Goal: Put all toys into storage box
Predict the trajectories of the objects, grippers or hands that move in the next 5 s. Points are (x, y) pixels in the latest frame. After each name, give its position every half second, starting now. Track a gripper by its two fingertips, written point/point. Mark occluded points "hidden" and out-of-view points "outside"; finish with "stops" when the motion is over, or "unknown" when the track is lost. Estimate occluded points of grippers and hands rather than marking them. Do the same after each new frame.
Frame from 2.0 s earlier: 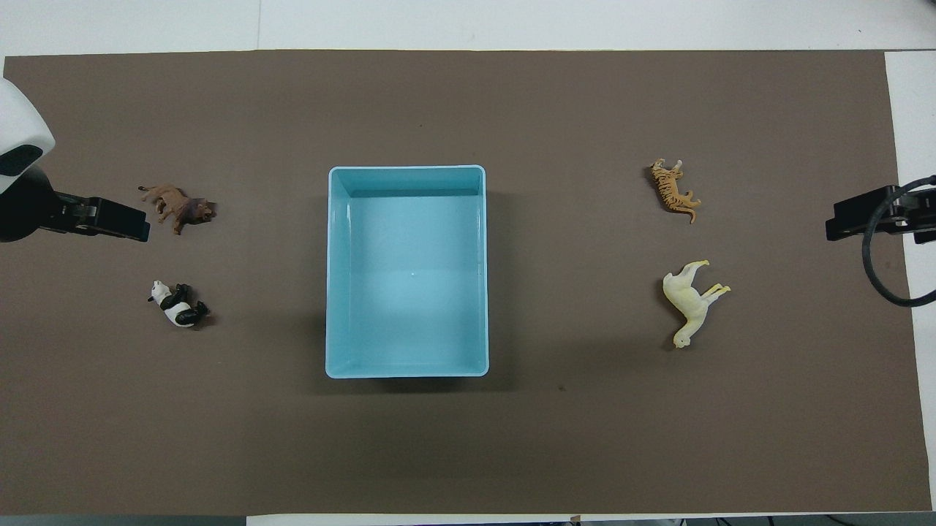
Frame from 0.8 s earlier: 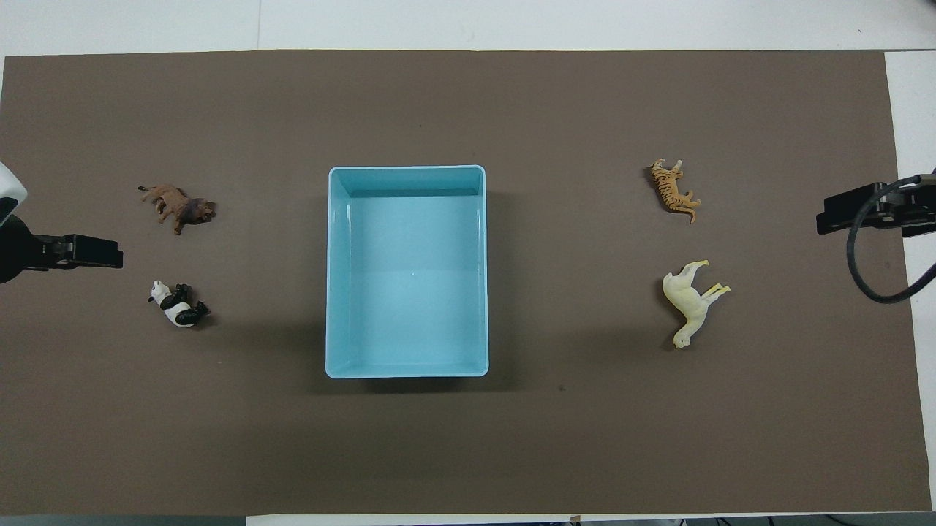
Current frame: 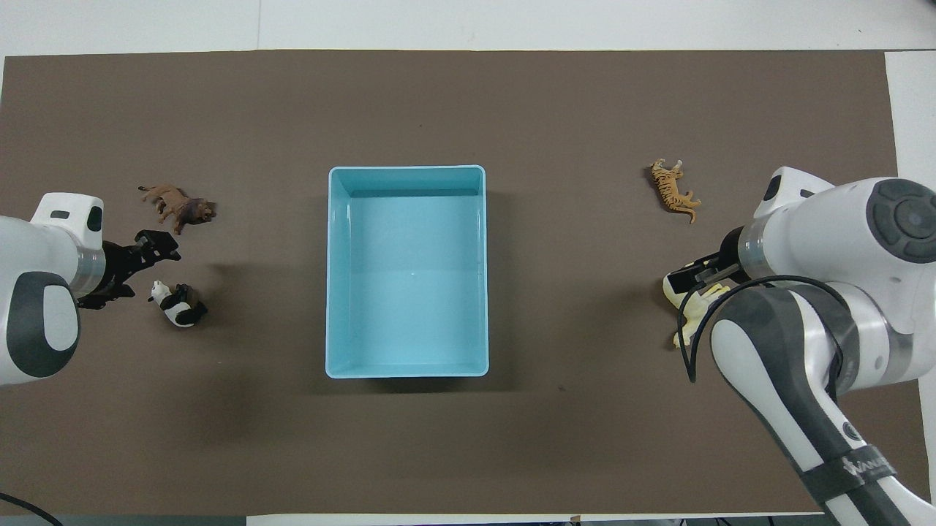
black and white toy panda: (178, 305) (178, 305) (178, 305) (170, 273) (238, 270) (307, 266) (377, 263) (387, 261) stops
cream toy horse: (690, 301) (690, 301) (690, 301) (690, 301) (690, 301) (690, 301) (690, 301) (699, 273) (620, 266) (451, 293) (451, 276)
robot's left gripper: (168, 250)/(125, 284) (181, 267)/(141, 303) (186, 284)/(162, 305) (180, 247)/(155, 270) (344, 212)/(319, 238) (383, 221)/(343, 257) (297, 181)/(260, 228) (174, 148)/(137, 195) (156, 165)/(118, 203) (172, 173)/(137, 209) (172, 185)/(150, 207)
robot's right gripper: (731, 251)/(678, 274) (712, 266)/(670, 296) (716, 285)/(673, 314) (712, 285)/(671, 313) (708, 284)/(667, 312) (705, 285)/(665, 312) (695, 290)/(667, 309) (702, 279)/(682, 291) (636, 250)/(608, 254) (464, 289)/(436, 290) (484, 274)/(432, 275)

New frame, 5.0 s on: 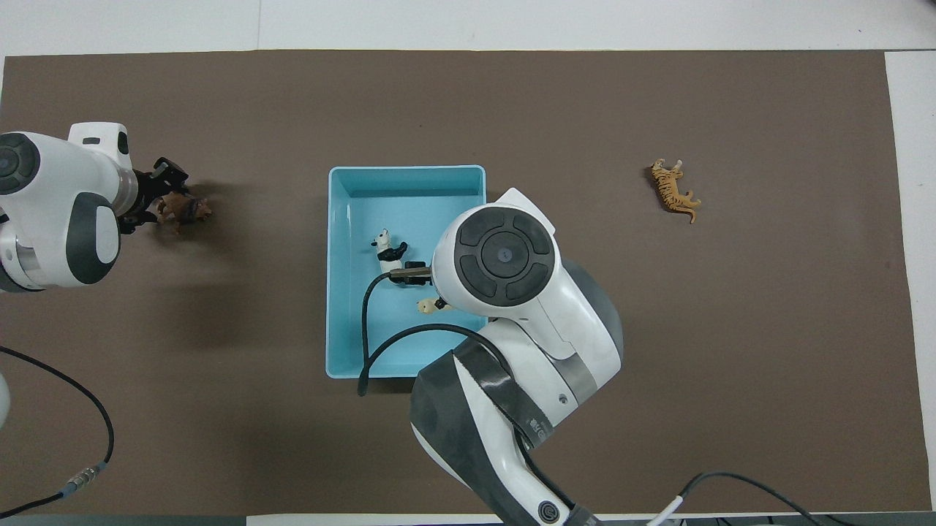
black and white toy panda: (392, 260) (374, 256) stops
brown toy lion: (180, 207) (197, 193) (317, 200) (393, 207) (407, 212) (414, 215) stops
cream toy horse: (452, 276) (420, 279) stops
orange toy tiger: (673, 190) (673, 190) (673, 190) (673, 190) (673, 190) (673, 190) (672, 190) (669, 190) (607, 178) hidden hidden
robot's left gripper: (172, 185)/(150, 207) (191, 169)/(168, 190) (292, 138)/(271, 168) (383, 190)/(355, 222) (317, 189)/(267, 233) (208, 250)/(137, 273) (159, 237)/(85, 254) (156, 233)/(78, 237) (153, 243)/(75, 247) stops
robot's right gripper: (483, 274)/(432, 275) (575, 226)/(514, 237) (692, 164)/(639, 193) (699, 161)/(653, 192) (712, 164)/(671, 193) (687, 169)/(647, 198) (684, 179)/(648, 204) (674, 187)/(659, 197) (617, 179)/(597, 184) (475, 229)/(454, 228) (445, 239)/(408, 237)

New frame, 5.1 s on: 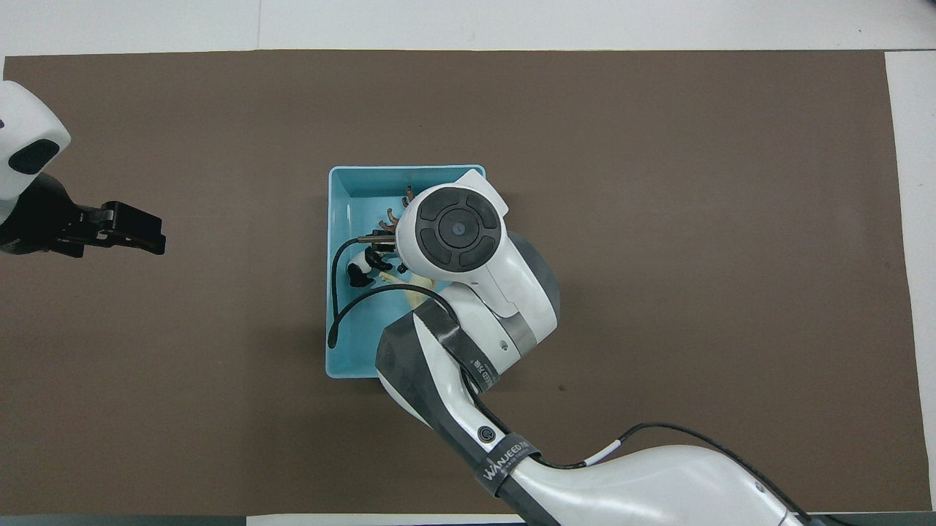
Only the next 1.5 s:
robot's right gripper: (458, 240)/(410, 237) (600, 186)/(534, 187) (819, 173)/(745, 168) (845, 216)/(773, 208)

